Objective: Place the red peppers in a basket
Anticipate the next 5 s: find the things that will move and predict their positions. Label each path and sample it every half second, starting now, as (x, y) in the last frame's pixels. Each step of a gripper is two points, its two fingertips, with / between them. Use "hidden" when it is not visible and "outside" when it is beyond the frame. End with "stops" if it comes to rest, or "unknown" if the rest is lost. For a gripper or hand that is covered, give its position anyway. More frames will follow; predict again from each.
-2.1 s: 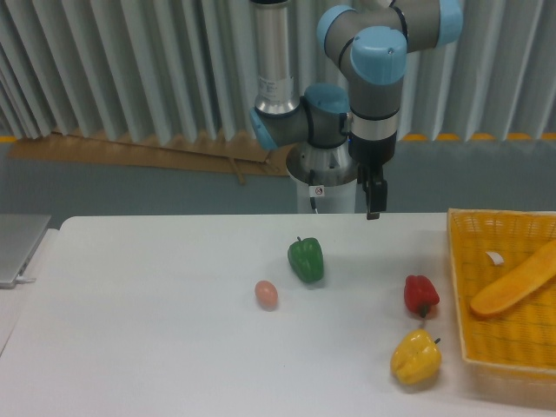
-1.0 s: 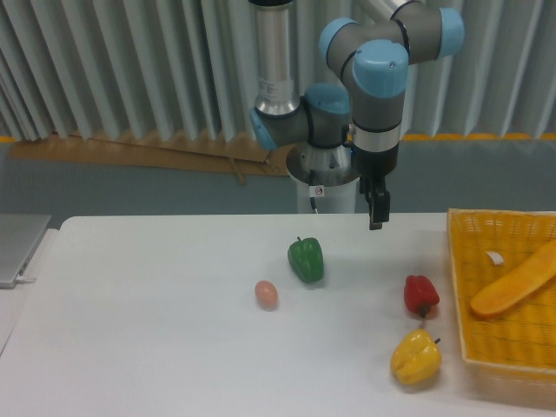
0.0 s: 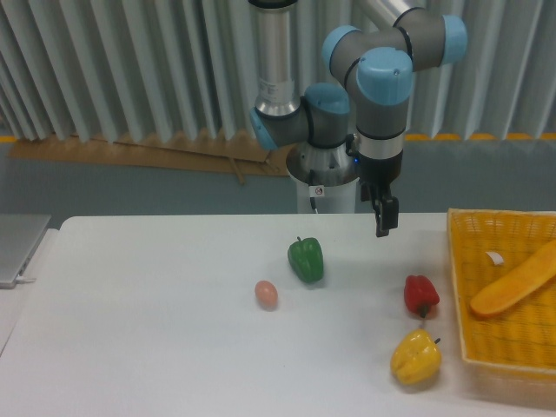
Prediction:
gripper: (382, 235)/(366, 202) (392, 242)/(373, 209) (405, 265)/(387, 231) (440, 270)/(415, 237) (445, 287)/(419, 254) (436, 299)/(412, 265) (429, 308)/(407, 273) (426, 305)/(405, 270) (431, 301)/(414, 274) (430, 300)/(417, 280) (427, 294)/(414, 274)

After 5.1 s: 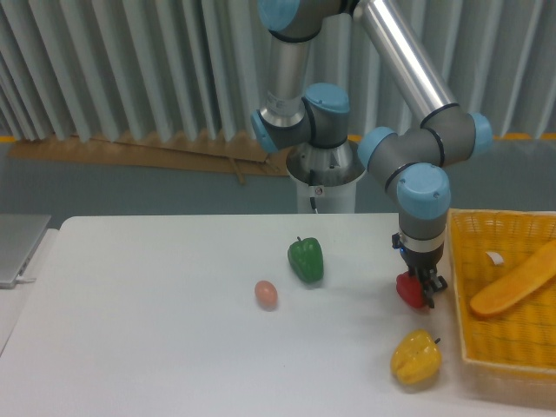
gripper: (427, 292)/(414, 273) (428, 301)/(407, 267) (428, 311)/(406, 278) (426, 312)/(405, 279) (437, 307)/(420, 272) (440, 307)/(421, 273) (437, 305)/(422, 280) (435, 303)/(422, 281) (431, 294)/(418, 272) (421, 302)/(402, 268) (411, 311)/(393, 276)

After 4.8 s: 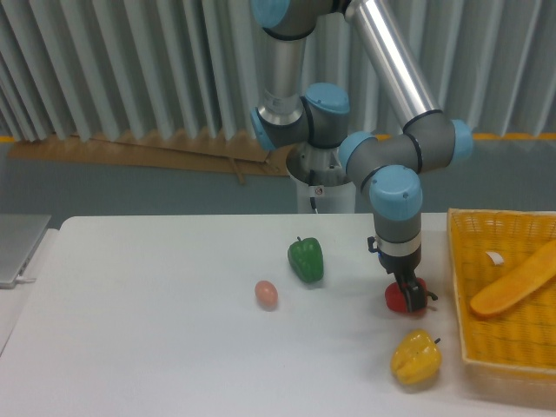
red bell pepper: (407, 296) (407, 296) (407, 296) (407, 297) (407, 294) (407, 284) (407, 255) (439, 240) (466, 242) (487, 248) (496, 255)
gripper: (410, 307)/(391, 272) (412, 311)/(393, 276) (417, 312)/(400, 277) (419, 308)/(407, 283) (419, 303)/(410, 286) (419, 296)/(410, 279) (416, 265)/(407, 248) (447, 249)/(438, 233) (482, 244)/(475, 227) (499, 259)/(494, 242) (505, 266)/(500, 248)

